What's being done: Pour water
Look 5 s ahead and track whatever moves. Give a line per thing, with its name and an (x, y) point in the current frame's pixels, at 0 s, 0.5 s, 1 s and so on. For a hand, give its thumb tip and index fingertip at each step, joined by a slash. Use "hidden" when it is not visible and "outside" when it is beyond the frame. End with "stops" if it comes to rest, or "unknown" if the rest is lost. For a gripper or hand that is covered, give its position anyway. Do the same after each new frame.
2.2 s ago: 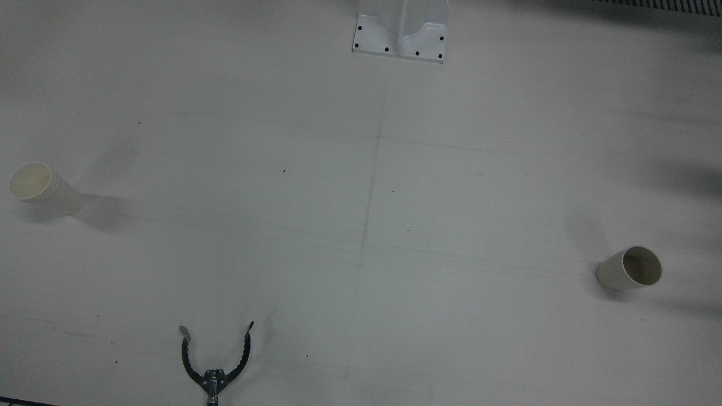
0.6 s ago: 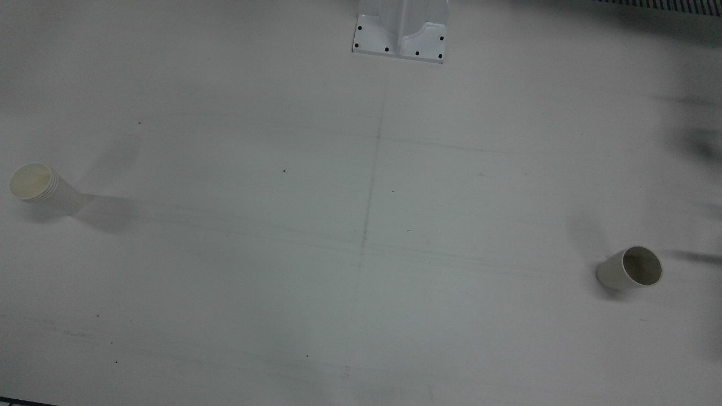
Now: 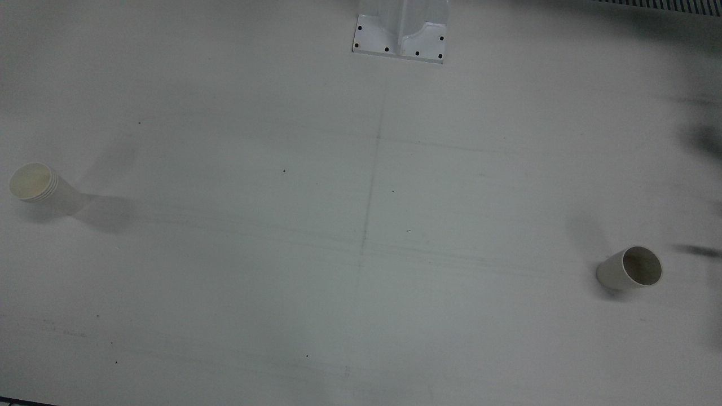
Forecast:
white paper cup: (630, 268) (630, 268) (630, 268) (630, 268) (630, 268) (631, 268) (639, 266) (648, 264) (663, 264) (677, 265) (687, 267)
right robot hand: outside outside (637, 228)/(668, 330) (632, 228)/(659, 330) (619, 231)/(642, 331) (610, 237)/(628, 326) (614, 246)/(622, 299) (620, 254)/(620, 278) (633, 253)/(635, 281) (647, 253)/(650, 284) (654, 254)/(659, 288)

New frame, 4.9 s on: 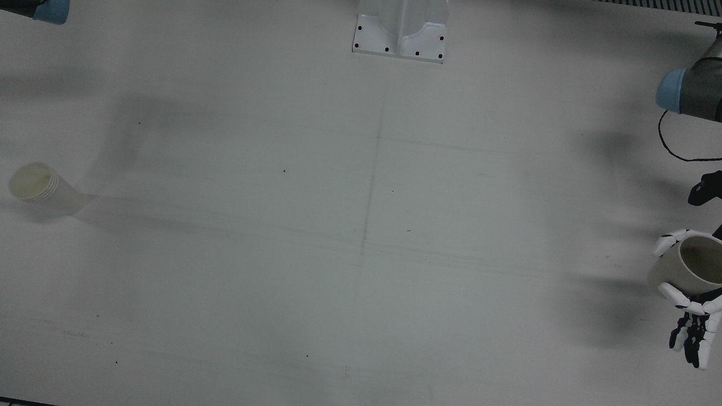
white paper cup: (688, 265) (682, 273) stops
left robot hand: outside outside outside outside (29, 171)/(0, 231) (46, 168)/(1, 232) (65, 164)/(2, 232) (66, 161)/(2, 230) (60, 159)/(1, 227) (53, 157)/(0, 224) (66, 164)/(14, 227)
right robot hand: (657, 253)/(661, 286) (648, 260)/(653, 294) stops

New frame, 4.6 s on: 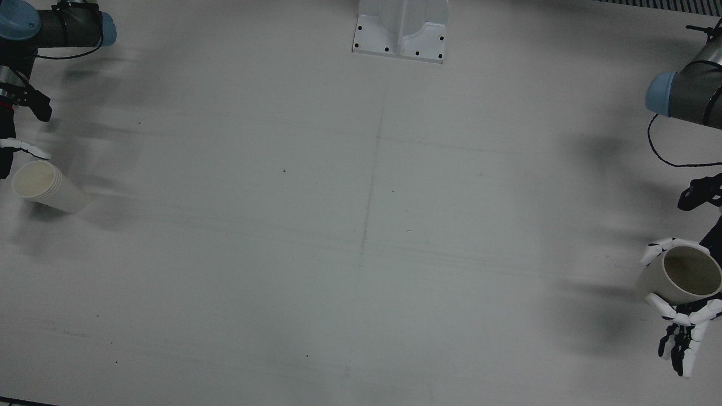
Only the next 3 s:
white paper cup: (679, 275) (680, 276) (682, 276) (683, 276) (660, 273) (571, 250) (398, 177)
stack of white paper cups: (50, 186) (51, 187) (52, 187) (51, 185) (36, 183) (7, 183) hidden
left robot hand: (51, 157)/(0, 223) (73, 167)/(19, 229) (89, 175)/(38, 230) (85, 178)/(55, 214) (66, 180)/(47, 203) (33, 180)/(10, 202) outside
right robot hand: (642, 262)/(648, 295) (644, 262)/(650, 296) (646, 263)/(652, 297) (647, 263)/(654, 297) (624, 259)/(629, 294) (543, 233)/(536, 269) (410, 157)/(368, 193)

